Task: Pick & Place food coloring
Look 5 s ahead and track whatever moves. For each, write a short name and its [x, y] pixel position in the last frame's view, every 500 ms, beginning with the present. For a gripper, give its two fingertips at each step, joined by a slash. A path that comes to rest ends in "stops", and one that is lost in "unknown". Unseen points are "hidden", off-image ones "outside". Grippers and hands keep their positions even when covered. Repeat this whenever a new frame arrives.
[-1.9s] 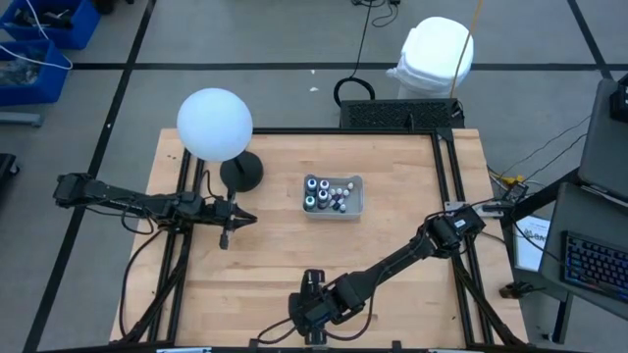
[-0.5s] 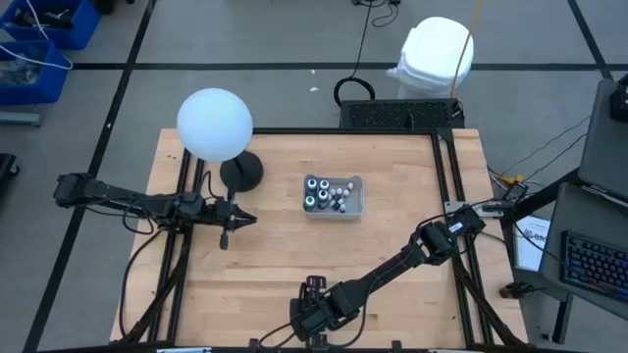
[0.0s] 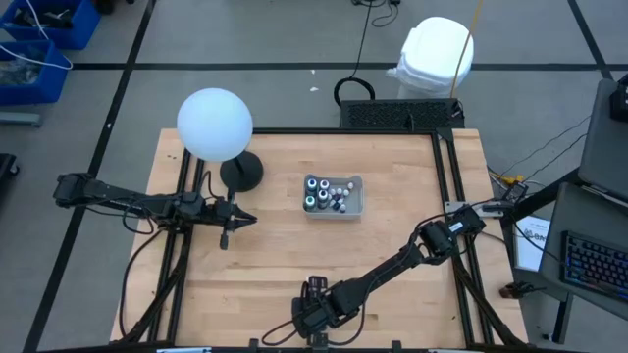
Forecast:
robot's right gripper: [307, 320]/[307, 309] [305, 320]/[306, 310] [303, 319]/[303, 314] [307, 317]/[307, 313] [304, 315]/[304, 310] [309, 299]/[308, 294] [315, 277]/[315, 272] [326, 257]/[326, 253] [329, 261]/[328, 257] [341, 247]/[341, 242] [350, 222]/[351, 218]

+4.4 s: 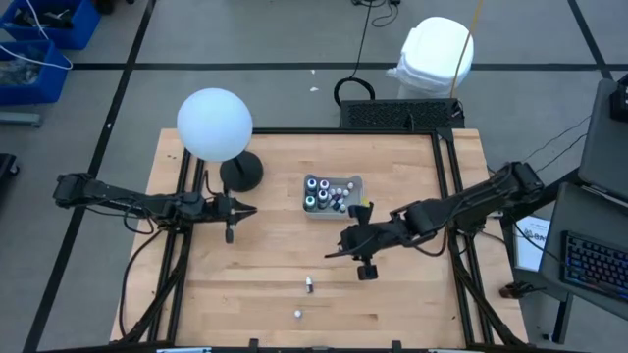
robot's right gripper: [338, 249]/[338, 245] [349, 226]/[349, 222] [354, 212]/[354, 208] [353, 196]/[353, 192] [350, 174]/[351, 170] [348, 183]/[349, 180] [348, 188]/[348, 184] [349, 191]/[349, 187] stops

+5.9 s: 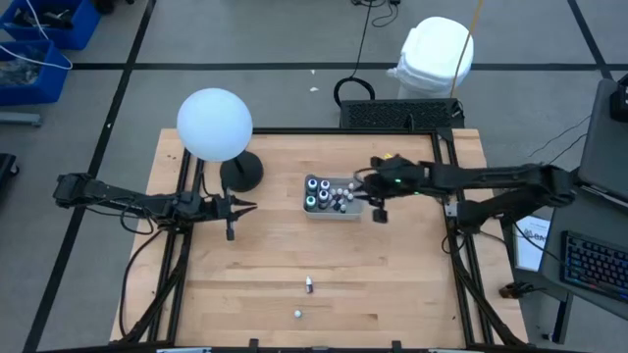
robot's left gripper: [258, 204]/[258, 207] [258, 204]/[258, 206] [258, 203]/[258, 205] [258, 202]/[258, 204] [258, 203]/[258, 205] [258, 204]/[258, 206] [258, 204]/[258, 206] [259, 211]/[259, 213] [287, 247]/[287, 248] [303, 294]/[303, 296] [312, 314]/[312, 315]
robot's right gripper: [352, 194]/[352, 189] [375, 204]/[375, 204] [391, 207]/[391, 207] [395, 208]/[395, 208] [395, 209]/[395, 209] [392, 210]/[392, 210] [392, 208]/[392, 208] stops

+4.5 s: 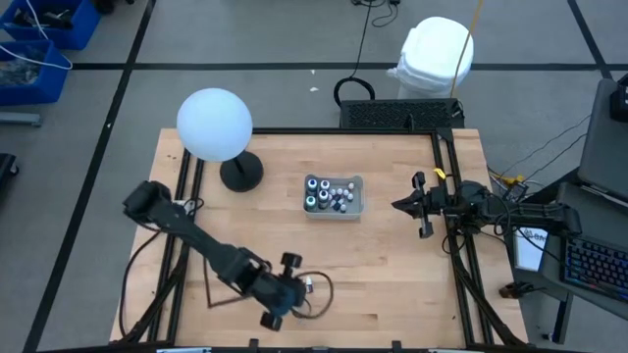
robot's left gripper: [303, 294]/[303, 296] [312, 314]/[312, 315] [312, 315]/[308, 323] [306, 307]/[301, 324] [304, 307]/[299, 323] [304, 307]/[300, 323] [303, 307]/[299, 322] [301, 312]/[299, 317] [301, 303]/[299, 308] [297, 293]/[295, 299] [290, 284]/[288, 290]

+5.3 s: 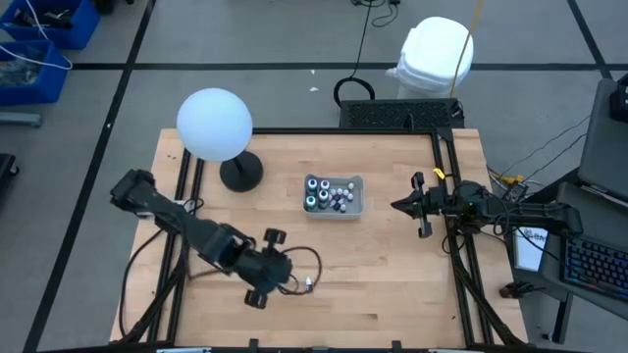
small blue food coloring bottle with white cap: hidden [259, 238] [253, 236] [253, 238] [256, 232] [258, 226] hidden hidden hidden hidden hidden
robot's left gripper: [289, 269]/[286, 276] [268, 235]/[266, 242] [261, 234]/[260, 241] [261, 237]/[260, 243] [261, 234]/[261, 240] [277, 213]/[278, 219] [313, 199]/[314, 205] [335, 193]/[336, 199] [353, 189]/[353, 195] [358, 184]/[358, 190] [360, 184]/[360, 190]
robot's right gripper: [391, 204]/[391, 204] [391, 204]/[391, 204] [391, 204]/[391, 204] [391, 205]/[391, 205] [391, 204]/[391, 204] [391, 200]/[391, 200] [390, 199]/[390, 199] [392, 188]/[392, 188] stops

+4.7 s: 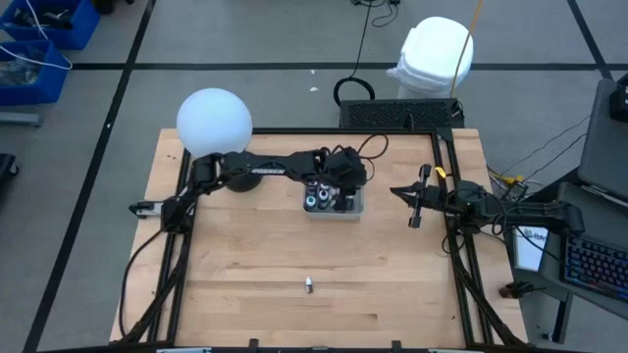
robot's left gripper: [359, 182]/[359, 188] [361, 184]/[360, 189] [359, 183]/[359, 188] [359, 183]/[359, 188] [359, 182]/[359, 187] [357, 178]/[357, 184] [359, 179]/[358, 185] [359, 174]/[358, 186] [337, 169]/[335, 179] [274, 173]/[274, 173] [262, 207]/[262, 207]

